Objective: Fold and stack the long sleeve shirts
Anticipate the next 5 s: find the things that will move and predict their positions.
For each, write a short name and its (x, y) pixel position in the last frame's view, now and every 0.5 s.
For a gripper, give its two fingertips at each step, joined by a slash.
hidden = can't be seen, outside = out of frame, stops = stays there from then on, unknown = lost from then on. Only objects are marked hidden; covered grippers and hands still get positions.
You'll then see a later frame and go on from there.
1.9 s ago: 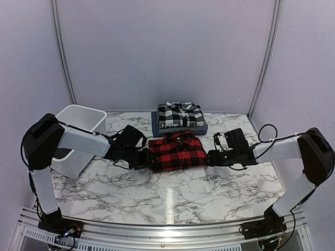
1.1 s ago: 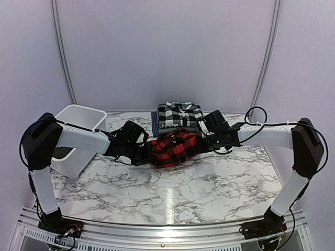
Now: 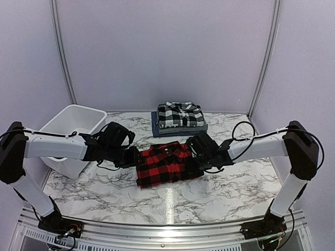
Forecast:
red and black plaid shirt: (169, 165) (170, 165) (170, 165) (170, 165) (170, 165) (170, 165) (170, 165) (169, 168) (165, 182) (161, 193) (161, 193)
black and white plaid shirt: (180, 115) (180, 115) (180, 115) (180, 115) (180, 115) (180, 115) (180, 115) (179, 123) (178, 139) (177, 148) (177, 148)
gray folded shirt: (181, 121) (181, 121) (181, 121) (181, 121) (181, 121) (181, 121) (181, 121) (180, 129) (178, 145) (177, 154) (177, 154)
blue checked shirt: (178, 124) (178, 124) (178, 124) (178, 124) (178, 124) (178, 124) (178, 124) (178, 132) (176, 147) (175, 156) (175, 156)
robot's left gripper: (139, 163)/(144, 161) (137, 159)/(143, 157) (135, 155)/(141, 153) (149, 141)/(155, 139) (151, 138)/(157, 137) (152, 136)/(159, 135) (152, 134)/(157, 133) (155, 140)/(155, 140) (147, 164)/(147, 164) (135, 155)/(146, 153) (108, 179)/(126, 176)
robot's right gripper: (186, 167)/(191, 166) (189, 166)/(198, 165) (177, 148)/(186, 147) (207, 133)/(214, 135) (204, 133)/(210, 136) (202, 131)/(206, 133) (202, 133)/(202, 133) (202, 139)/(202, 139) (202, 164)/(202, 164) (200, 167)/(209, 168) (188, 194)/(198, 192)

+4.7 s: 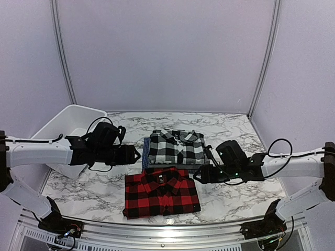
red and black plaid shirt: (161, 193) (161, 193) (161, 194) (160, 194) (159, 186) (164, 160) (173, 138) (179, 134) (178, 139) (179, 143) (179, 143)
robot's left gripper: (126, 158)/(140, 156) (107, 186)/(124, 183) (116, 199)/(132, 198) (134, 202)/(135, 202) (137, 195)/(137, 195) (144, 165)/(144, 165) (154, 133)/(154, 133) (158, 135)/(159, 135) (156, 140)/(156, 140) (138, 145)/(155, 142) (126, 134)/(145, 132)
robot's right gripper: (194, 177)/(204, 177) (186, 196)/(197, 195) (180, 198)/(191, 196) (182, 198)/(182, 198) (182, 194)/(182, 194) (181, 164)/(181, 164) (196, 130)/(196, 130) (199, 131)/(199, 131) (198, 142)/(205, 142) (198, 135)/(215, 134) (178, 141)/(195, 138)

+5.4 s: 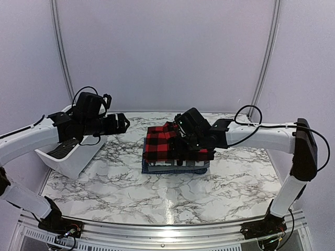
red and black plaid shirt: (179, 143) (179, 143) (178, 142) (179, 141) (195, 131) (210, 123) (224, 115) (228, 112) stops
black and white plaid shirt: (177, 148) (177, 148) hidden hidden hidden hidden (229, 122) stops
gray folded shirt: (177, 154) (177, 154) (177, 154) (177, 154) (196, 144) (211, 136) (226, 128) (230, 126) stops
blue checked shirt: (175, 156) (175, 156) (175, 156) (175, 156) (193, 147) (208, 139) (223, 131) (227, 128) stops
robot's left gripper: (110, 127)/(129, 124) (103, 117)/(122, 113) (99, 115)/(118, 112) (99, 117)/(119, 113) (102, 119)/(121, 115) (102, 122)/(121, 118) (103, 122)/(121, 118) (104, 122)/(122, 118) (104, 123)/(122, 119) (107, 125)/(125, 121) (117, 131)/(134, 128)
robot's right gripper: (170, 147)/(187, 143) (116, 155)/(132, 150) (112, 175)/(129, 169) (123, 173)/(141, 168) (146, 160)/(164, 158) (173, 144)/(189, 146) (189, 135)/(204, 138) (191, 133)/(205, 136) (187, 126)/(203, 128) (192, 119)/(209, 121) (196, 117)/(214, 118)

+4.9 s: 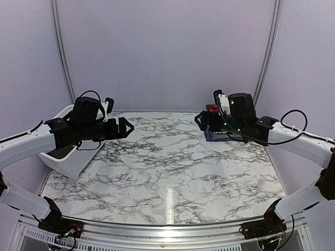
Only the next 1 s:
robot's right gripper: (195, 119)/(213, 119) (208, 114)/(227, 116) (209, 118)/(228, 120)

